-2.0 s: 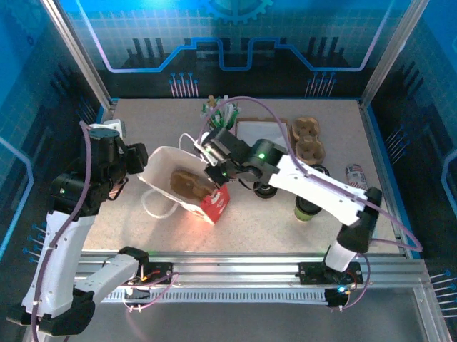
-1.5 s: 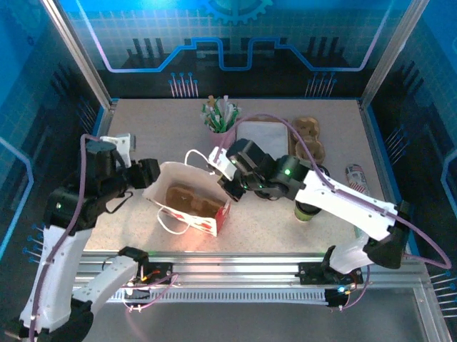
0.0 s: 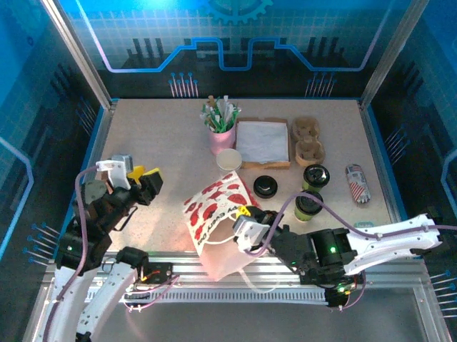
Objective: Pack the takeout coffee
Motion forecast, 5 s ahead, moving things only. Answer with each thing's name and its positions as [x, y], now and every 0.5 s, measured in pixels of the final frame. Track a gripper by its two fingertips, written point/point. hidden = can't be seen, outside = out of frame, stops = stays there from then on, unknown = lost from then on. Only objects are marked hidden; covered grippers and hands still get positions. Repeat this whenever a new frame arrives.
paper bag with red print: [220, 224] [217, 237] [218, 221] [222, 204] [218, 207] [218, 207] [211, 208] [207, 212] [204, 216] [194, 221] [196, 225]
brown cardboard cup carrier: [218, 212] [215, 224] [214, 219] [224, 215] [223, 212] [221, 212] [214, 214] [212, 211] [209, 208] [202, 207] [201, 207]
robot's left gripper: [144, 167]/[159, 169] [148, 165]/[162, 167] [155, 165]/[168, 169] [163, 174]/[175, 178] [177, 183]/[189, 187] [178, 178]/[190, 182] [183, 177]/[183, 177] [178, 192]/[178, 193] [177, 193]/[177, 193] [174, 192]/[174, 192] [177, 188]/[177, 188]
robot's right gripper: [240, 208]/[240, 207] [236, 208]/[237, 207] [239, 192]/[239, 192] [234, 190]/[235, 190] [231, 188]/[243, 176] [230, 197]/[239, 184] [229, 204]/[236, 191] [219, 228]/[222, 216] [216, 241]/[218, 226] [223, 250]/[224, 228] [225, 258]/[224, 235]

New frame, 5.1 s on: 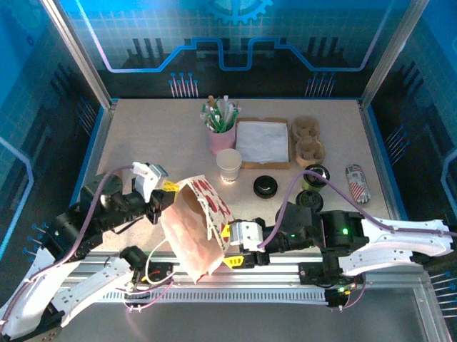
paper bag with red print: [197, 225] [199, 224] [204, 224] [209, 222] [213, 215] [217, 206] [223, 200] stops
brown cardboard cup carrier: [201, 207] [205, 211] [207, 207] [214, 202] [216, 202] [218, 203] [221, 208] stops
robot's left gripper: [179, 187]/[179, 187] [185, 187]/[186, 188] [189, 186]/[190, 186] [196, 189]/[196, 189] [196, 183]/[196, 183] [194, 185]/[195, 185] [184, 177]/[188, 178] [172, 165]/[191, 166] [174, 169]/[194, 171] [176, 173]/[195, 175] [182, 175]/[194, 176]
robot's right gripper: [226, 258]/[224, 236] [222, 265]/[219, 250] [218, 263]/[215, 249] [216, 243]/[217, 227] [229, 224]/[235, 202] [236, 214]/[244, 193] [246, 195]/[258, 178] [278, 180]/[299, 173] [295, 202]/[324, 198] [300, 203]/[326, 202] [299, 202]/[324, 202]

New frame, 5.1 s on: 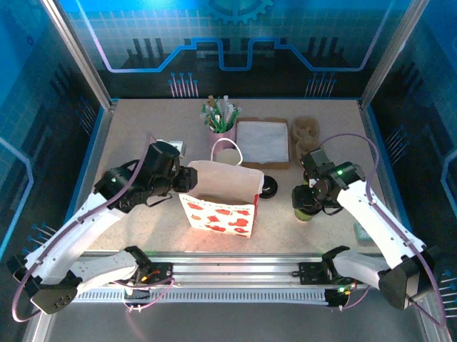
green coffee cup with black lid: [308, 206] [307, 205] [305, 205] [304, 205] [302, 204] [301, 204] [297, 204] [295, 204] [294, 204] [292, 204] [289, 202]
robot's left gripper: [183, 175]/[194, 176] [185, 172]/[190, 172] [189, 166]/[192, 166] [191, 162]/[195, 162] [194, 156]/[201, 157] [193, 155]/[203, 157] [187, 158]/[198, 160] [187, 164]/[198, 167] [187, 166]/[198, 168] [186, 168]/[197, 171] [187, 171]/[197, 174]
robot's right gripper: [300, 202]/[324, 202] [299, 205]/[322, 204] [299, 204]/[322, 204] [297, 203]/[318, 202] [296, 203]/[315, 202] [295, 203]/[312, 202] [291, 203]/[311, 202] [286, 204]/[308, 201] [283, 202]/[306, 197] [285, 203]/[304, 199] [284, 203]/[301, 197]

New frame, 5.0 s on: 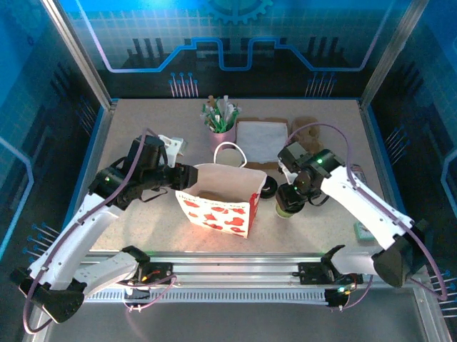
green coffee cup with black lid: [289, 202] [285, 182] [284, 175] [278, 169] [257, 172] [246, 179] [242, 186] [241, 193] [242, 196] stops
robot's left gripper: [187, 171]/[197, 174] [194, 167]/[203, 170] [198, 158]/[208, 160] [184, 148]/[197, 151] [180, 160]/[191, 163] [180, 162]/[192, 165] stops
robot's right gripper: [284, 203]/[301, 197] [287, 187]/[303, 179] [292, 182]/[309, 171] [285, 177]/[301, 164] [256, 179]/[270, 164] [244, 185]/[256, 171] [240, 191]/[252, 177] [239, 198]/[250, 184] [243, 203]/[253, 189] [242, 204]/[252, 190] [242, 206]/[252, 193]

